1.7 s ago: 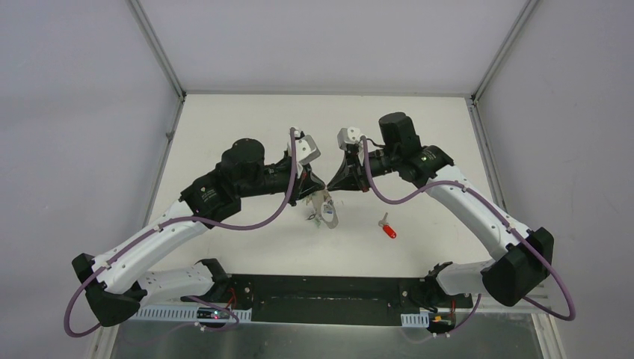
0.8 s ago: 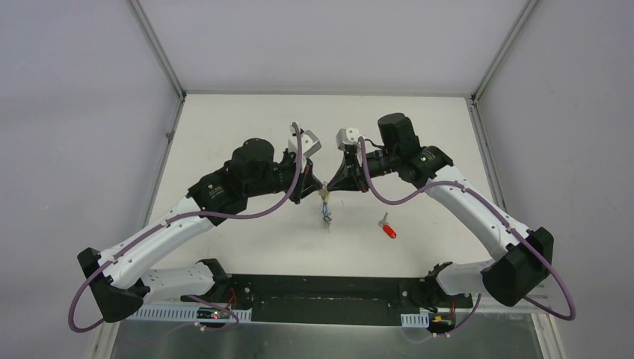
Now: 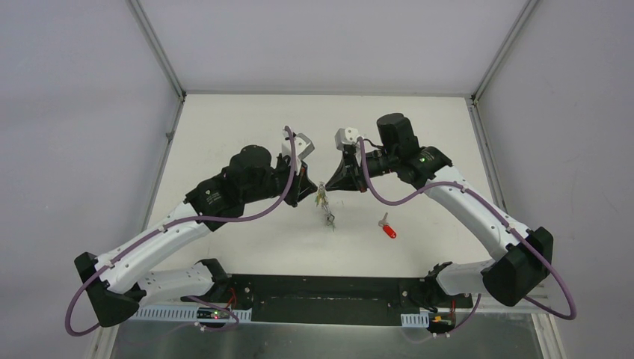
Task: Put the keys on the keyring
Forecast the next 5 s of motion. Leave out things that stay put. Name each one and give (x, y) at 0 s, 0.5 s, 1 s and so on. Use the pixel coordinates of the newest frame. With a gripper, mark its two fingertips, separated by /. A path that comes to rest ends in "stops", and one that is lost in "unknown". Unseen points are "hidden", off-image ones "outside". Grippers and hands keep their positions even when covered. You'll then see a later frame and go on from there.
keyring with tagged keys: (326, 205) (326, 207) (324, 211) (323, 216) (322, 216) (311, 218) (307, 213) (299, 219) stops
robot's left gripper: (317, 185)/(318, 185) (312, 181)/(317, 188) (316, 190)/(319, 200) (322, 189)/(323, 193) (323, 192)/(323, 192) (315, 196)/(315, 197) (306, 191)/(307, 191) (300, 194)/(300, 195) stops
robot's right gripper: (326, 187)/(326, 187) (326, 188)/(326, 188) (324, 192)/(324, 192) (324, 193)/(324, 193) (324, 192)/(324, 192) (327, 200)/(323, 171) (317, 189)/(316, 176) (302, 190)/(301, 181) (298, 193)/(297, 188) (297, 198)/(296, 195) (296, 198)/(296, 196)

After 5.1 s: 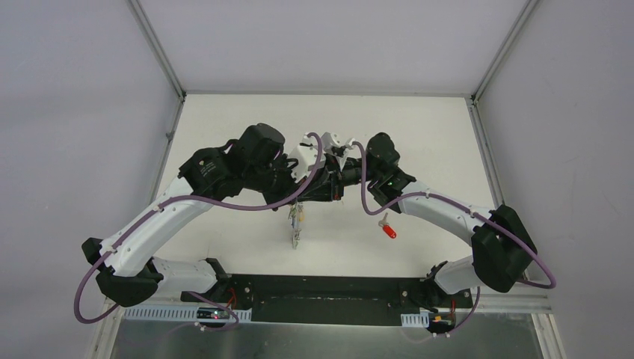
keyring with tagged keys: (296, 222) (302, 219) (297, 223) (296, 219) (302, 214) (305, 215) (305, 213) (308, 213) (305, 214) stops

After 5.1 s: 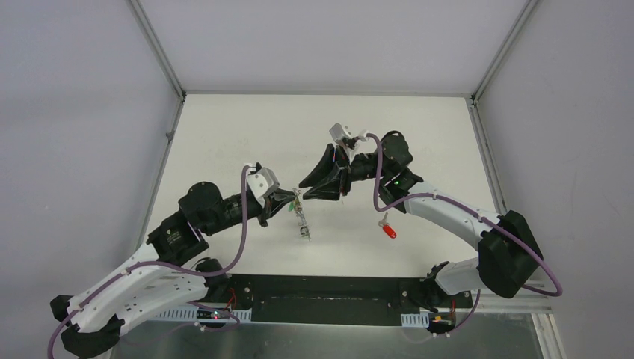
robot's left gripper: (295, 193)/(296, 193) (295, 189)/(295, 190) (293, 190)/(293, 190) (292, 188)/(292, 189) (287, 194)/(287, 194) (286, 194)/(286, 194) (286, 195)/(286, 195) (284, 189)/(289, 197) (279, 183)/(289, 198) (287, 182)/(295, 196) (292, 175)/(297, 183)
robot's right gripper: (302, 195)/(299, 185) (302, 196)/(298, 178) (300, 189)/(298, 176) (295, 188)/(293, 181) (291, 193)/(289, 188) (288, 195)/(286, 190) (286, 193)/(286, 193) (286, 193)/(286, 193) (293, 180)/(293, 180) (299, 171)/(299, 171) (299, 171)/(299, 171)

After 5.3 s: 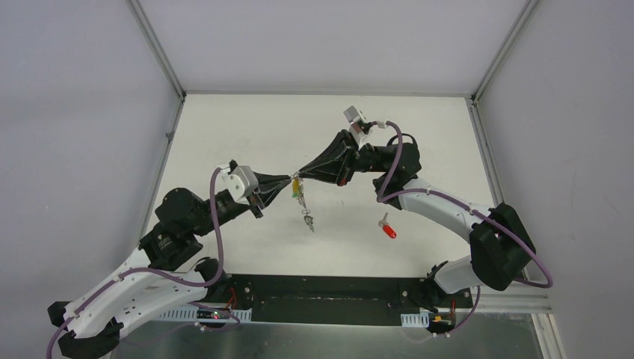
robot's left gripper: (290, 176)/(291, 177) (295, 183)/(295, 183) (289, 181)/(294, 189) (287, 171)/(292, 180) (294, 175)/(295, 177) (294, 178)/(295, 179) (301, 180)/(302, 184) (297, 177)/(301, 187) (298, 174)/(301, 180) (298, 178)/(298, 179) (294, 185)/(294, 185)

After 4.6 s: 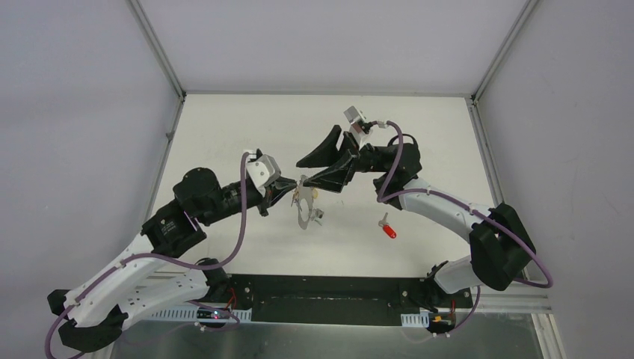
keyring with tagged keys: (305, 203) (296, 212) (284, 215) (291, 220) (283, 222) (284, 218) (284, 220) (284, 224) (291, 221) stops
robot's left gripper: (297, 181)/(297, 182) (292, 188)/(292, 188) (286, 193)/(287, 194) (284, 198)/(284, 198) (282, 200)/(282, 200) (280, 203)/(280, 203) (283, 203)/(283, 203) (283, 202)/(283, 202) (273, 194)/(279, 205) (274, 201)/(280, 213) (283, 199)/(286, 204)
robot's right gripper: (303, 180)/(297, 163) (303, 179)/(300, 165) (294, 193)/(292, 183) (284, 203)/(283, 198) stops

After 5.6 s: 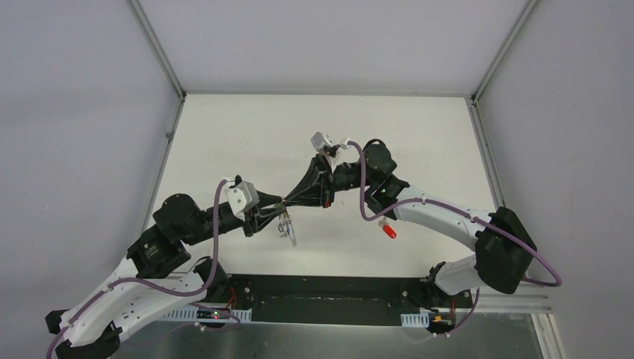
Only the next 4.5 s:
keyring with tagged keys: (286, 223) (294, 225) (285, 221) (284, 213) (283, 214) (286, 214) (289, 205) (289, 213) (289, 217) (289, 220)
robot's left gripper: (283, 198)/(287, 206) (285, 203)/(286, 203) (286, 196)/(286, 197) (286, 195)/(287, 195) (289, 191)/(289, 191) (288, 190)/(289, 190) (288, 190)/(288, 190) (285, 192)/(285, 193) (285, 194)/(285, 195) (284, 198)/(284, 199)
robot's right gripper: (283, 201)/(283, 201) (284, 202)/(283, 200) (287, 200)/(283, 182) (289, 199)/(286, 181) (286, 194)/(285, 188) (286, 195)/(284, 185) (287, 200)/(285, 181) (289, 195)/(288, 185) (285, 197)/(284, 193) (284, 195)/(284, 195)

